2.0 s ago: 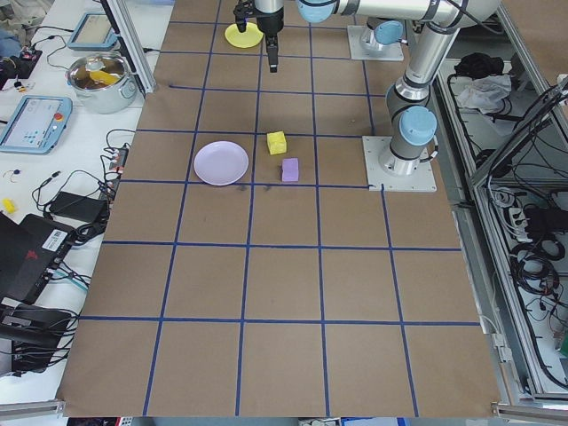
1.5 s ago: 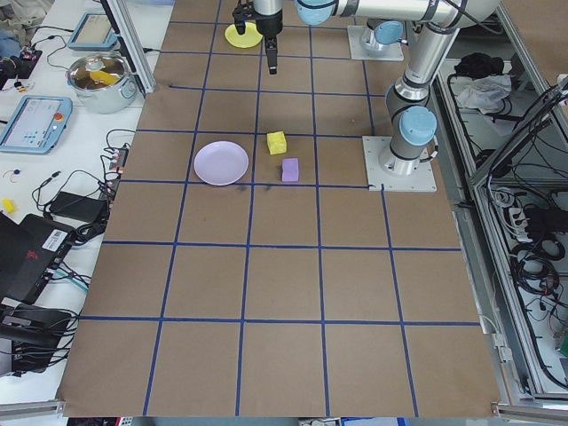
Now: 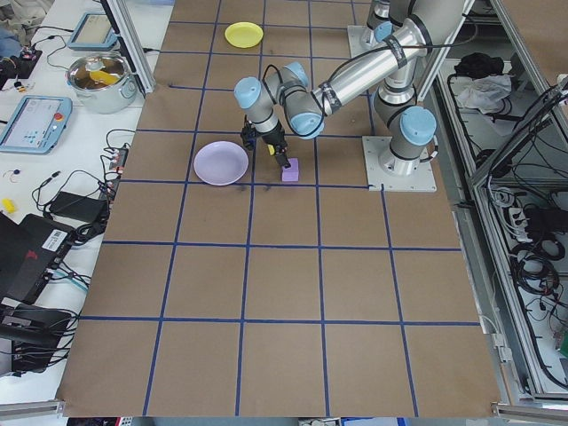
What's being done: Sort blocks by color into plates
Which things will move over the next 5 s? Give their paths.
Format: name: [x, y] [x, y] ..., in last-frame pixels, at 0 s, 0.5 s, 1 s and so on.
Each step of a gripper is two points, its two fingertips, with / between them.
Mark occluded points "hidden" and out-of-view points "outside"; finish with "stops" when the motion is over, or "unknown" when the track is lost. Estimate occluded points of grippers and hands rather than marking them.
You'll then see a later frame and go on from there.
purple block: [290, 170] [290, 170] [290, 170] [290, 170] [290, 170] [291, 169] [293, 169] [258, 162] [225, 159] [216, 166] [217, 168]
right gripper: [287, 169]/[288, 162] [286, 173]/[288, 165] [285, 178]/[288, 169] [286, 181]/[288, 172] [288, 180]/[290, 172] [290, 179]/[291, 171] [290, 175]/[293, 169] [255, 167]/[258, 162] [221, 165]/[225, 160] [212, 171]/[216, 167] [212, 169]/[218, 165]

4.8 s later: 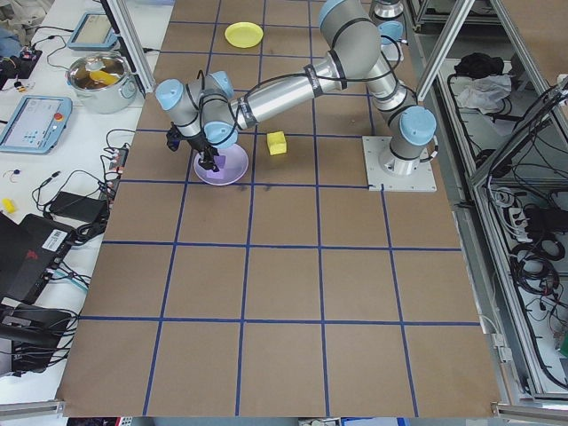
yellow block: [276, 143] [276, 143] [276, 143] [276, 143] [276, 143] [276, 143] [277, 145] [277, 130] [275, 103] [275, 71] [274, 72]
right gripper: [212, 172]/[217, 168] [212, 164]/[218, 162] [213, 156]/[219, 155] [223, 147]/[229, 147] [259, 136]/[264, 135] [270, 147]/[273, 141] [272, 150]/[276, 146] [273, 136]/[277, 133] [272, 109]/[276, 106] [273, 76]/[276, 72] [268, 73]/[271, 69]

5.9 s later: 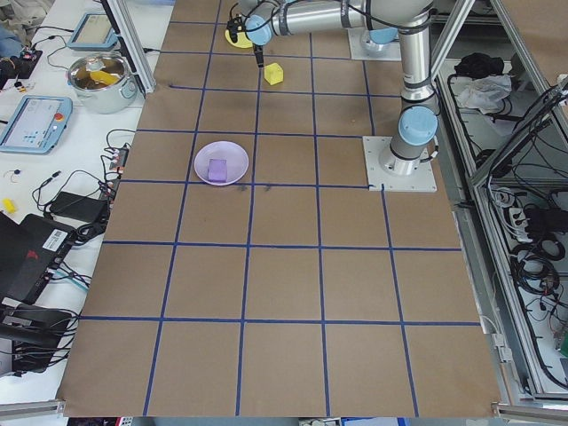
yellow block: [273, 74] [273, 74] [273, 74] [273, 74] [273, 74] [273, 74] [273, 73] [271, 71] [265, 61] [254, 45] [244, 29]
right gripper: [260, 67]/[262, 63] [256, 69]/[258, 64] [255, 62]/[256, 57] [255, 47]/[256, 43] [256, 34]/[256, 30] [254, 39]/[255, 35] [254, 49]/[256, 44] [257, 61]/[259, 56] [259, 65]/[261, 61] stops
left gripper: outside outside outside outside [280, 68]/[267, 61] [281, 72]/[270, 65] [280, 74]/[270, 67] [276, 73]/[269, 67] [267, 63]/[262, 58] [256, 47]/[252, 42] [245, 32]/[242, 26]

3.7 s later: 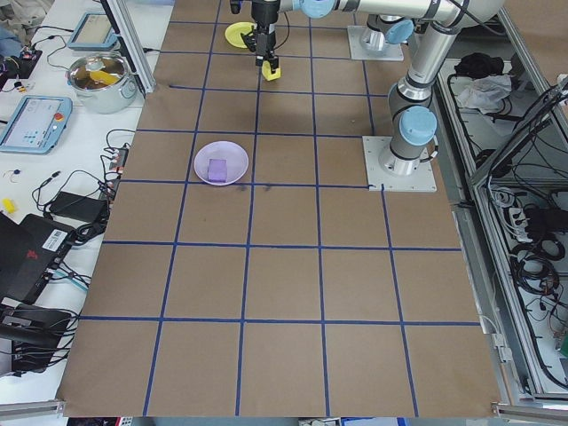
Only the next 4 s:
yellow block: [271, 70] [260, 54] [250, 38] [240, 23] [242, 31] stops
left gripper: [274, 73]/[268, 67] [263, 57]/[258, 52] [251, 41]/[248, 36] [241, 26]/[239, 20] [242, 28]/[240, 23] outside outside outside outside

